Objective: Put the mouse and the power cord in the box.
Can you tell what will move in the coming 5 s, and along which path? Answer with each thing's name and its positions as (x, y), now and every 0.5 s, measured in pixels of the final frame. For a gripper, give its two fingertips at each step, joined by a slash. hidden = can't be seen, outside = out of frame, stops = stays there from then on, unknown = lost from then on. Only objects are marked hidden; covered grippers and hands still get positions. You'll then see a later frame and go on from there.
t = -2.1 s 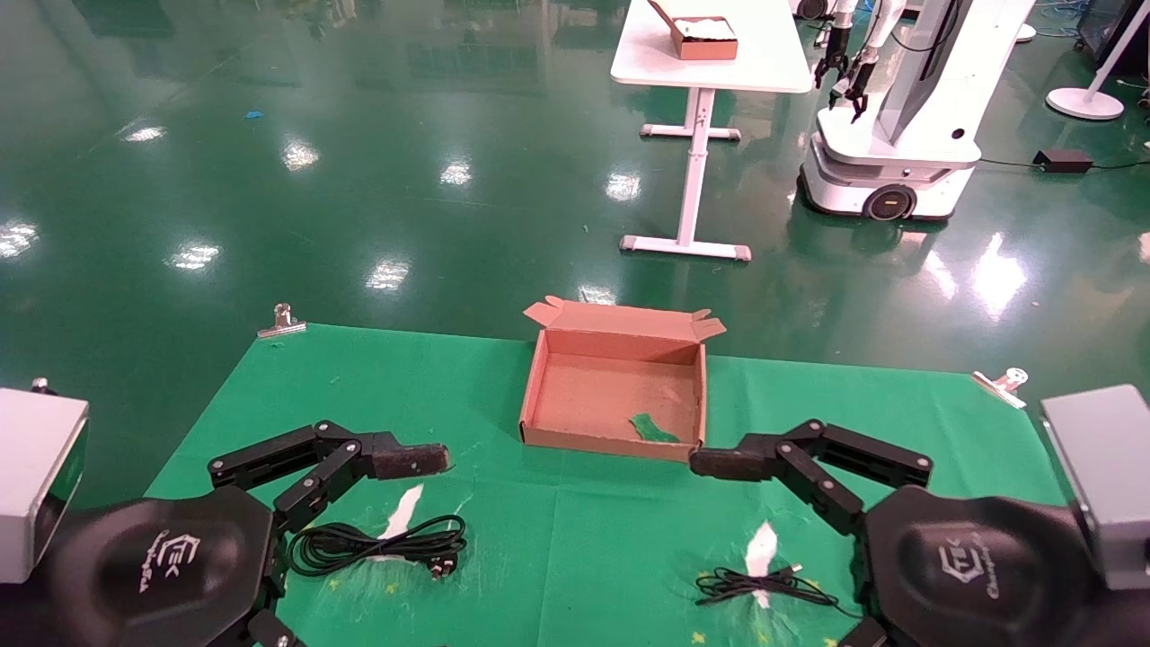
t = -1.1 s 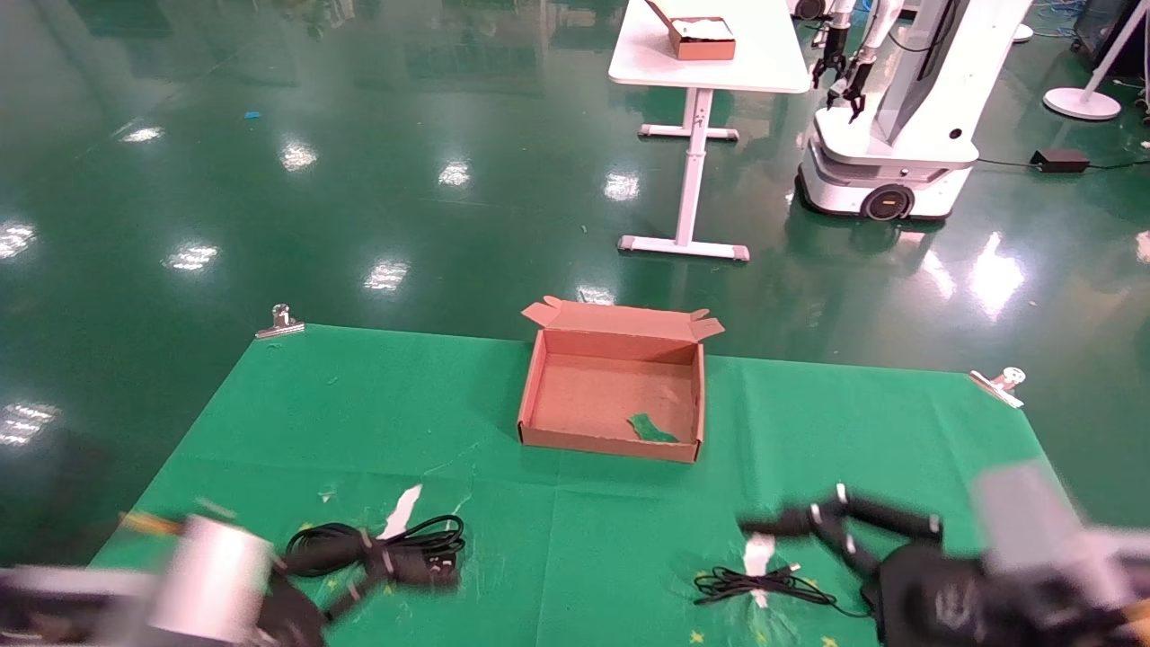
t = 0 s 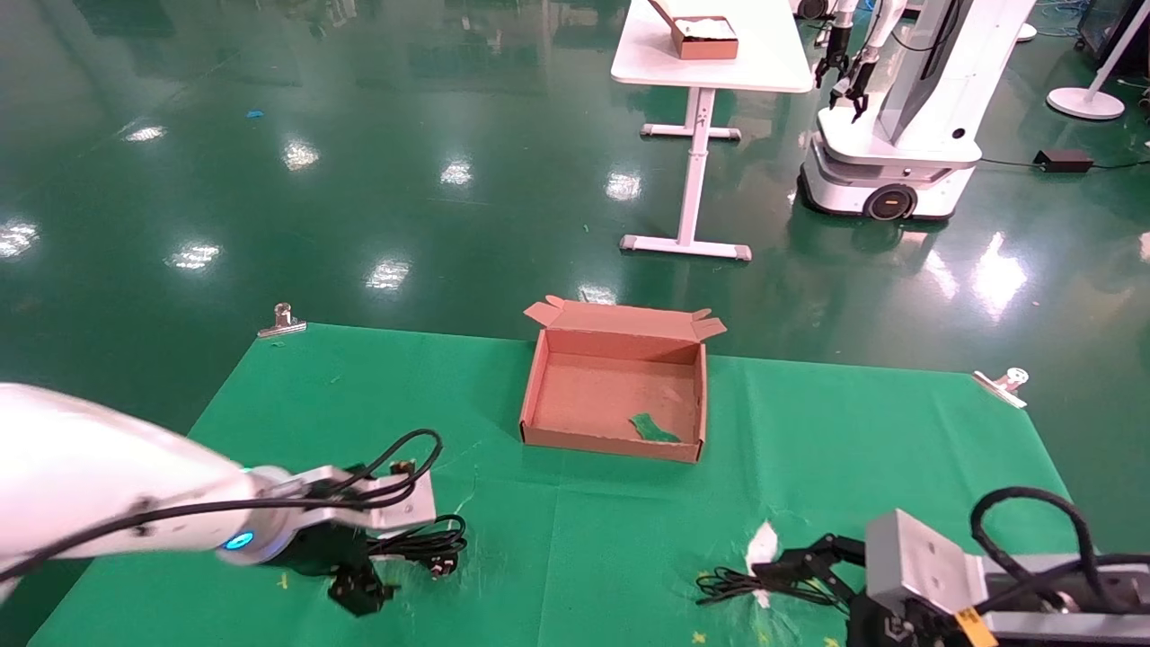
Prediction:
black coiled power cord: (376, 546) (376, 546) (376, 546) (376, 546) (376, 546) (376, 542) (376, 536) (375, 529) (374, 523) stops
robot's left gripper: (391, 586)/(388, 514) (387, 563)/(382, 496) (380, 556)/(374, 490) (380, 557)/(375, 491) (380, 556)/(375, 491) (380, 556)/(375, 491) (381, 550)/(377, 498) (382, 536)/(380, 512) (382, 529)/(381, 519) (382, 529)/(381, 520) (379, 513)/(379, 504)
robot's right gripper: outside/(765, 570) outside/(767, 577) outside/(773, 600) (786, 624)/(783, 541) (758, 590)/(755, 518) (759, 585)/(756, 516) (756, 583)/(754, 523) (753, 571)/(752, 538) (751, 560)/(751, 550) (751, 558)/(751, 553) (756, 542)/(756, 537)

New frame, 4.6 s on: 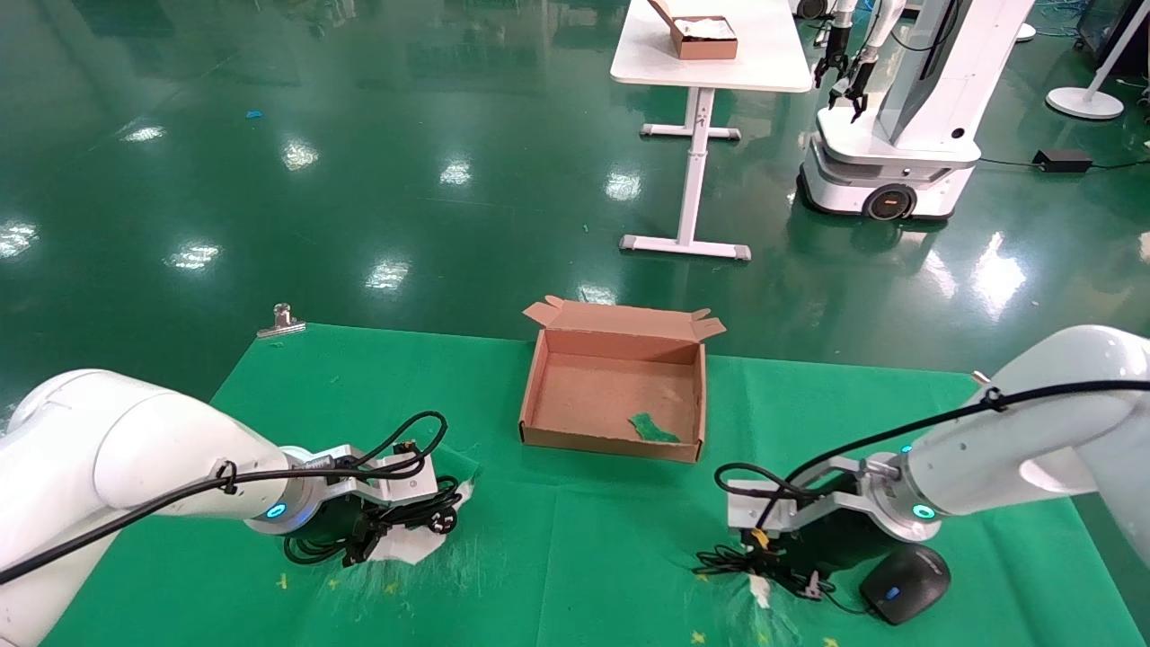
black coiled power cord: (374, 523) (370, 520) (437, 416) (582, 358) (606, 375) (603, 401) (602, 413) stops
black wired mouse: (904, 584) (904, 584) (898, 536) (860, 501) (850, 496) (833, 473) (789, 447) (723, 419) (657, 390) hidden hidden
robot's left gripper: (382, 529)/(381, 520) (379, 506)/(378, 497) (461, 408)/(460, 399) (571, 365)/(570, 356) (596, 363)/(595, 353) (581, 350)/(578, 333) (434, 310)/(418, 272) (399, 319)/(374, 264) stops
robot's right gripper: (751, 558)/(751, 553) (759, 532)/(759, 527) (794, 426)/(794, 421) (829, 402)/(829, 397) (836, 410)/(837, 405) (821, 386)/(821, 380) (754, 331)/(753, 326) (612, 287)/(611, 282) (619, 355)/(619, 350) (634, 369)/(633, 361) (628, 390)/(625, 364)

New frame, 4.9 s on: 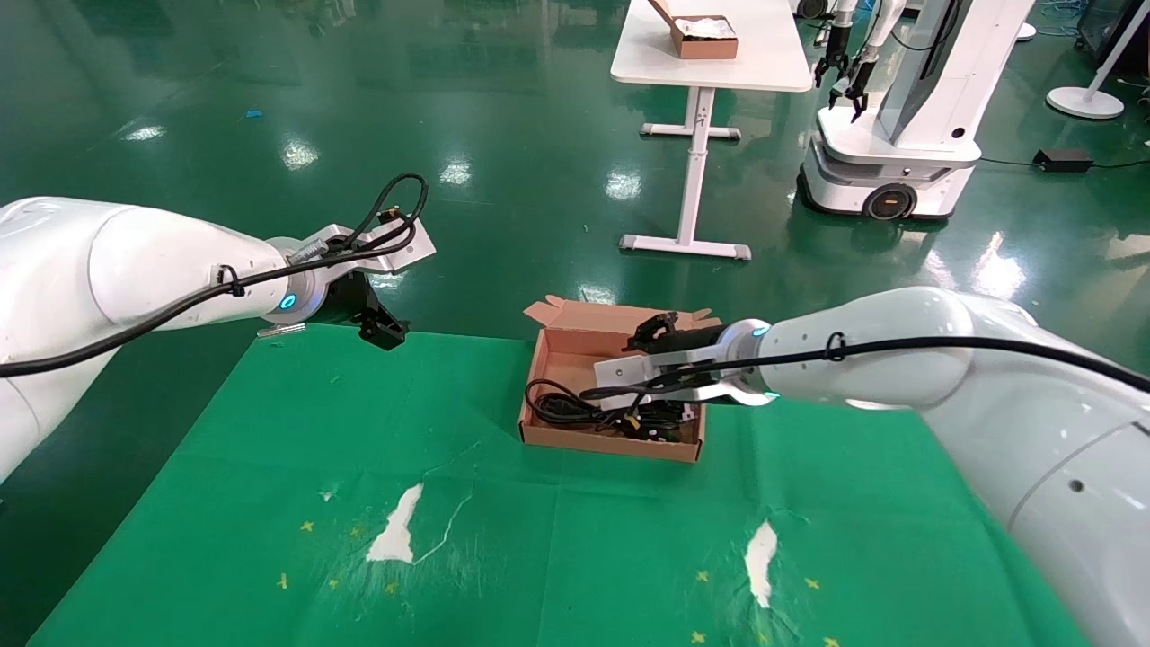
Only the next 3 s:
robot's left gripper: (398, 321)/(371, 262) (398, 321)/(371, 262) (407, 339)/(380, 282) (472, 437)/(440, 385) (524, 492)/(491, 437) (524, 519)/(496, 443) (452, 612)/(445, 470)
robot's right gripper: (630, 383)/(627, 361) (608, 445)/(615, 393) (598, 477)/(622, 404) (621, 499)/(649, 409) (682, 585)/(698, 447) (701, 619)/(710, 464) (702, 620)/(711, 464)

